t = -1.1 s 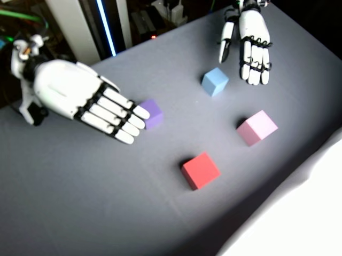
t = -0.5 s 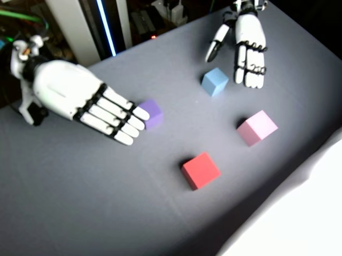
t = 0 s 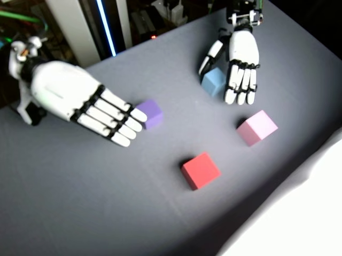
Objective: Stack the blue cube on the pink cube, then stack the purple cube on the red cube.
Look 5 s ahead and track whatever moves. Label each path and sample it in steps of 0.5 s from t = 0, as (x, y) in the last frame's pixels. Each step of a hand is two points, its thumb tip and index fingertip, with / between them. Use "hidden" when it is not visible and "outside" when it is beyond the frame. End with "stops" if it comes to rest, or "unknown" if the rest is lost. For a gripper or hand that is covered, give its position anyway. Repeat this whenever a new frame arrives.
light blue cube: (215, 82) (217, 83) (236, 87) (259, 99) (269, 111) (270, 114) (271, 116) stops
left robot hand: (111, 99)/(146, 119) (110, 100)/(145, 120) (109, 101)/(144, 122) (109, 101)/(143, 122) (109, 102)/(144, 123) (109, 102)/(144, 123) (109, 102)/(143, 123) (115, 101)/(149, 121) (126, 101)/(159, 119) (137, 101)/(169, 119) (141, 107)/(168, 125)
right robot hand: (200, 75)/(229, 103) (207, 78)/(219, 98) (225, 79)/(239, 102) (245, 93)/(263, 117) (252, 108)/(275, 129) (247, 109)/(280, 134) (243, 110)/(285, 139) (240, 99)/(285, 127) (238, 78)/(278, 97) (236, 58)/(272, 71) (235, 57)/(273, 69)

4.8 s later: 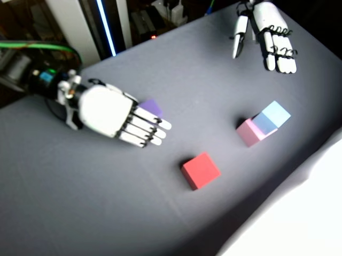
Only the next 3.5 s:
purple cube: (149, 114) (153, 113) (181, 118) (205, 142) (205, 158) (204, 163) (204, 167) (204, 170)
left robot hand: (141, 106)/(170, 127) (142, 108)/(165, 122) (168, 112)/(194, 130) (191, 135)/(220, 156) (191, 150)/(218, 173) (184, 139)/(214, 163) (176, 124)/(209, 148) (168, 108)/(205, 133)
right robot hand: (234, 58)/(271, 70) (236, 55)/(274, 67) (236, 57)/(273, 68) (234, 59)/(270, 71) (234, 59)/(269, 72) (233, 57)/(269, 69) (233, 54)/(269, 65) (233, 51)/(269, 61)

